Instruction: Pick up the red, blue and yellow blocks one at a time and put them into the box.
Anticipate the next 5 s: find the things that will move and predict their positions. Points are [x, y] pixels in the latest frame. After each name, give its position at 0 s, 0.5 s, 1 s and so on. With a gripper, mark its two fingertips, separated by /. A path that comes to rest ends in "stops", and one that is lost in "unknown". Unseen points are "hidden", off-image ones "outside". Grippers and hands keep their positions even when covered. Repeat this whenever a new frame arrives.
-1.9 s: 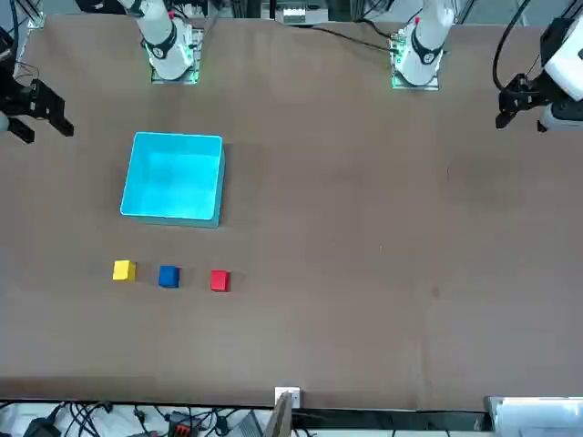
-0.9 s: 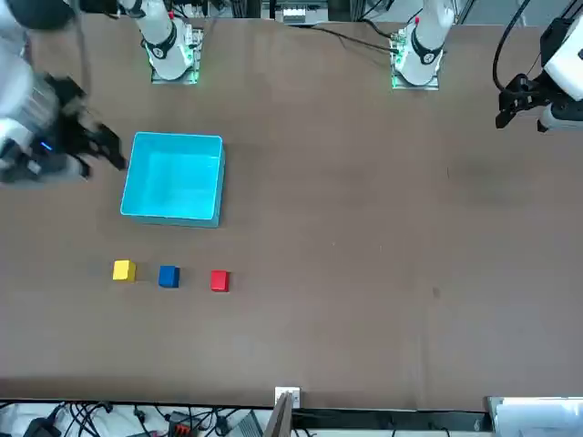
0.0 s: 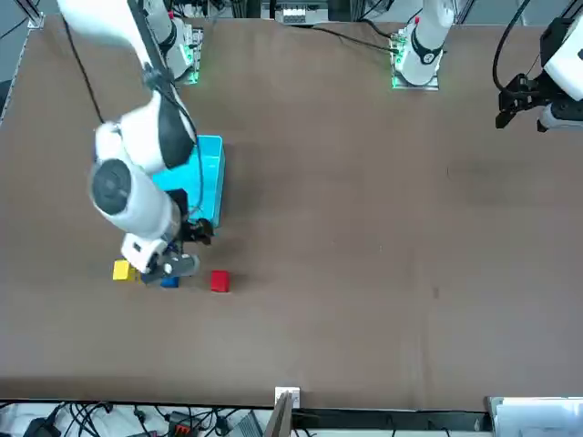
red block: [220, 280] [220, 280] [220, 280] [220, 280] [220, 280] [220, 280] [220, 280] [220, 280] [218, 282] [205, 275] [186, 239]
left gripper: [210, 241]/[180, 247] [228, 256]/[200, 260] [231, 259]/[205, 265] [233, 270]/[207, 274] [235, 278]/[208, 281] [234, 282]/[209, 284] [232, 282]/[209, 284] [230, 282]/[210, 284] [227, 283]/[208, 284] [215, 276]/[196, 276] [197, 239]/[176, 239]

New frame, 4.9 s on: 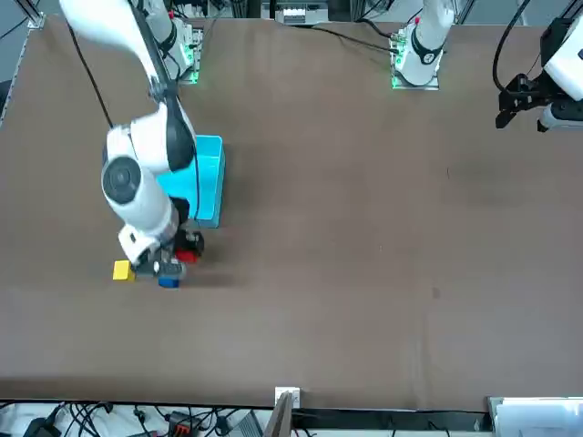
red block: [187, 252] [184, 198] [189, 172] [193, 168] [195, 179] [195, 187] stops
left gripper: [198, 253]/[177, 252] [194, 198]/[175, 198] [199, 172]/[180, 172] [203, 167]/[184, 168] [203, 166]/[180, 165] [192, 191]/[165, 190] [179, 237]/[150, 238] [179, 265]/[150, 268] [181, 273]/[155, 278] [181, 276]/[158, 280] [179, 276]/[159, 280]

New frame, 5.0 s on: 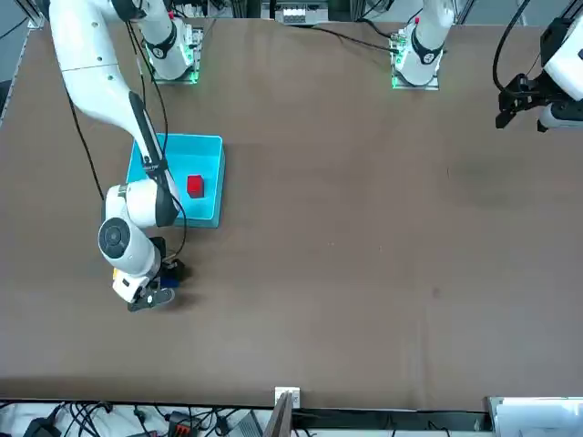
blue block: [169, 277] [169, 277] [164, 267] [155, 236] [158, 194] [164, 173] [170, 170] [177, 180] stops
left gripper: [179, 276]/[159, 280] [179, 276]/[159, 280] [175, 266]/[154, 269] [166, 236]/[145, 238] [168, 193]/[148, 196] [173, 173]/[154, 175] [179, 169]/[160, 171] [184, 171]/[162, 175] [174, 188]/[148, 191] [150, 218]/[123, 222] [124, 250]/[96, 257]

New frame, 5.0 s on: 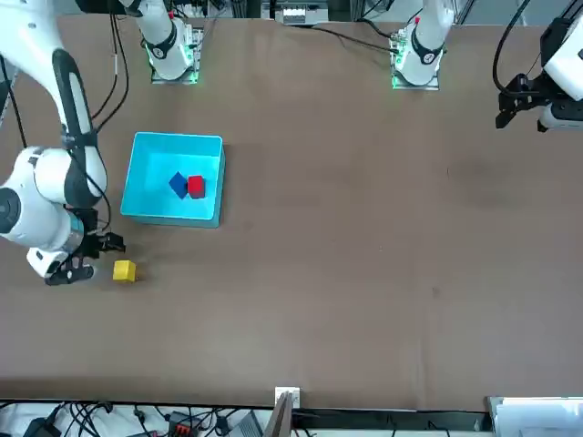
yellow block: [124, 270] [124, 270] [124, 270] [123, 272] [116, 259] [119, 221] [133, 184] [140, 172] [148, 178] [154, 182] [156, 183]
left gripper: [124, 250]/[96, 257] [129, 258]/[103, 264] [134, 266]/[110, 271] [134, 271]/[113, 275] [127, 257]/[106, 261] [130, 219]/[108, 223] [144, 182]/[123, 186] [150, 171]/[130, 174] [153, 168]/[130, 171] [151, 165]/[126, 170] [123, 159]/[95, 166]

